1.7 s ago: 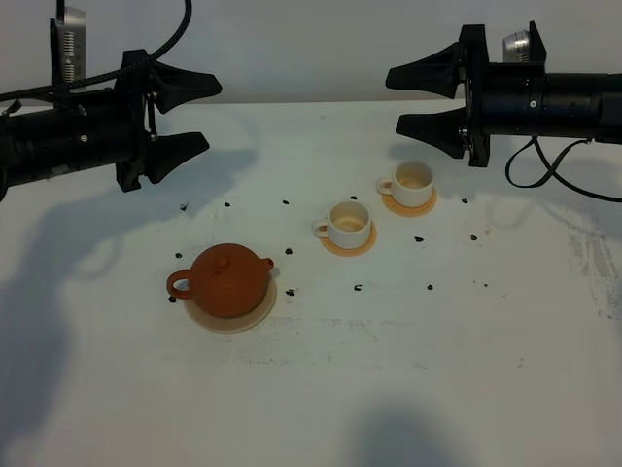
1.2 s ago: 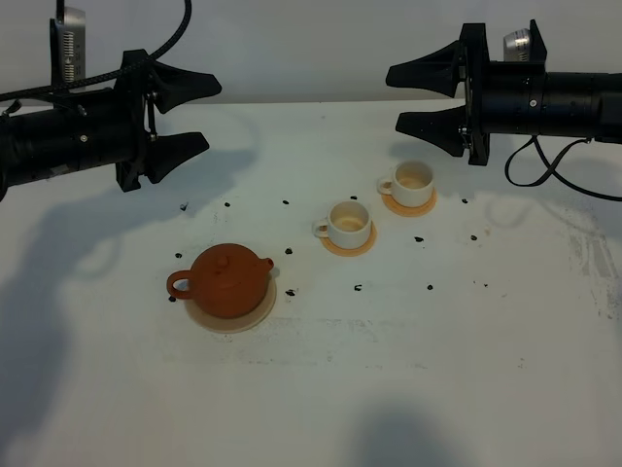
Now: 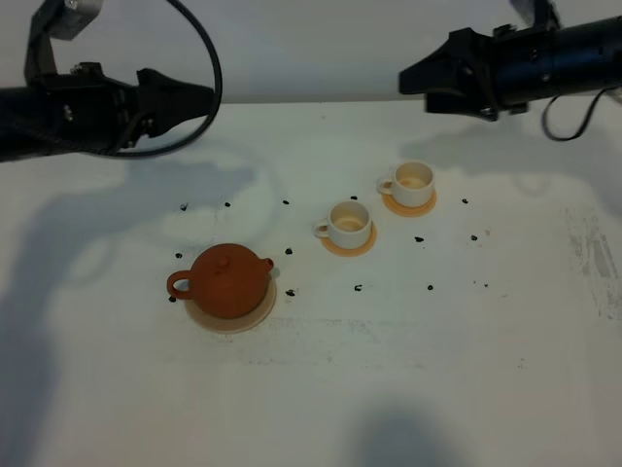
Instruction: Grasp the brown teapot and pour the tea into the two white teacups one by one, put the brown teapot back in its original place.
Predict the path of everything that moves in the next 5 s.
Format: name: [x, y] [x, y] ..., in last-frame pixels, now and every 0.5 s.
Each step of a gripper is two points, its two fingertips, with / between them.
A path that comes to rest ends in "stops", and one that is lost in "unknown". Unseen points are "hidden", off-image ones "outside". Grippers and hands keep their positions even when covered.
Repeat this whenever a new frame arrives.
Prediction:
left gripper: [207, 91]/[216, 103] [171, 129]/[179, 141] [135, 166]/[142, 179] [116, 187]/[131, 213] [114, 209]/[127, 236] [113, 232]/[126, 263] [114, 236]/[122, 270] [125, 240]/[134, 274] [135, 241]/[143, 275] [136, 238]/[145, 272] [140, 241]/[148, 276]
right gripper: [399, 83]/[426, 104] [466, 73]/[492, 87] [532, 63]/[558, 70] [570, 83]/[595, 93] outside outside outside outside outside outside outside

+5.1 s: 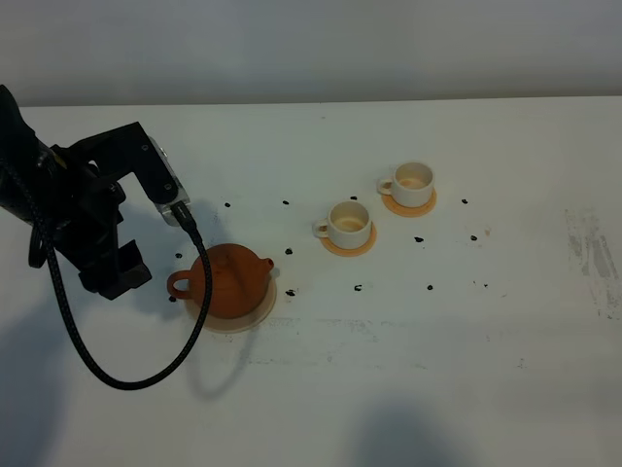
left gripper: [142, 242]/[150, 277] [140, 246]/[145, 282] [137, 249]/[140, 287] [137, 249]/[139, 288] [142, 247]/[141, 288] [147, 245]/[144, 288] [157, 250]/[151, 294] [167, 260]/[160, 304] [172, 265]/[165, 310] [181, 261]/[175, 304] [188, 258]/[183, 300]

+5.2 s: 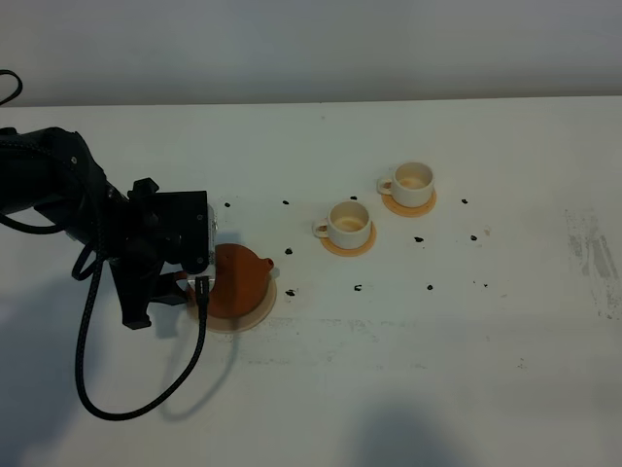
brown teapot: [226, 280] [226, 280] [227, 281] [228, 281] [229, 281] [232, 263] [234, 240] [242, 204] [263, 191] [274, 188] [284, 185]
left gripper: [191, 257]/[187, 300] [191, 265]/[188, 295] [190, 279]/[189, 288] [190, 279]/[189, 288] [190, 278]/[189, 286] [192, 260]/[191, 269] [194, 240]/[193, 249] [202, 202]/[201, 211] [225, 185]/[224, 194] [237, 180]/[236, 189] [249, 175]/[247, 184]

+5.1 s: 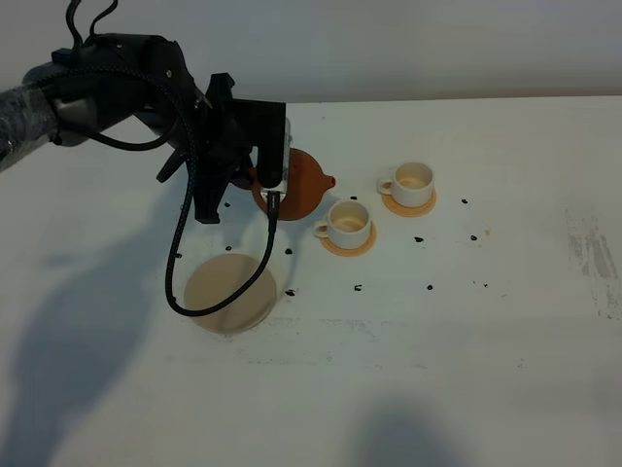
brown teapot: [287, 184] [289, 184] [289, 187] [293, 180] [295, 181] [296, 181] [297, 181] [296, 179] [299, 174] [300, 171] [302, 168]
left gripper: [252, 174]/[250, 183] [255, 171]/[253, 180] [256, 170]/[254, 179] [261, 163]/[258, 172] [264, 162]/[261, 169] [266, 161]/[262, 169] [267, 160]/[263, 168] [266, 157]/[262, 165] [269, 152]/[265, 160] [270, 149]/[266, 157] [273, 146]/[268, 153]

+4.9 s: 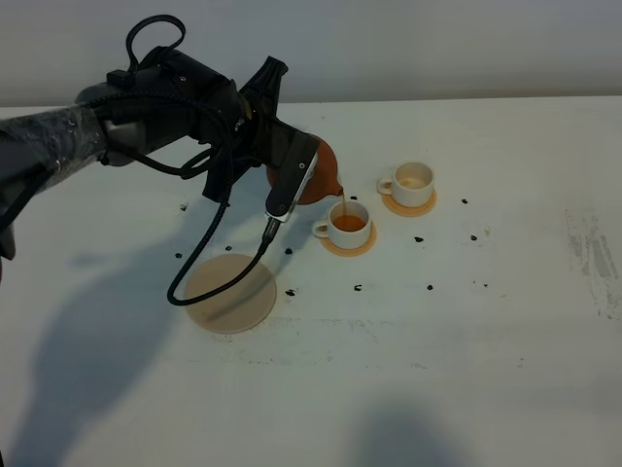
left gripper: [272, 146]/[267, 154] [275, 144]/[270, 152] [277, 142]/[272, 149] [278, 141]/[274, 147] [279, 139]/[274, 145] [280, 137]/[275, 144] [280, 137]/[275, 144] [280, 136]/[275, 143] [280, 135]/[274, 142] [279, 137]/[274, 143] [278, 142]/[273, 149]

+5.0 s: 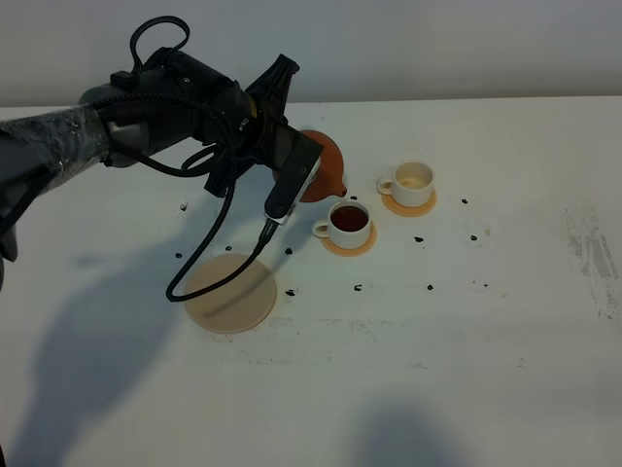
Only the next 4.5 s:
brown teapot: [306, 165] [308, 170] [290, 179] [287, 184] [286, 183] [292, 163] [298, 143] [313, 127] [341, 116] [353, 126]
left gripper: [278, 141]/[273, 148] [276, 151]/[273, 159] [256, 170]/[256, 179] [254, 186]/[257, 193] [254, 192]/[259, 198] [258, 170]/[263, 177] [263, 148]/[266, 155] [277, 129]/[279, 137] [304, 114]/[305, 123] [317, 121]/[317, 129]

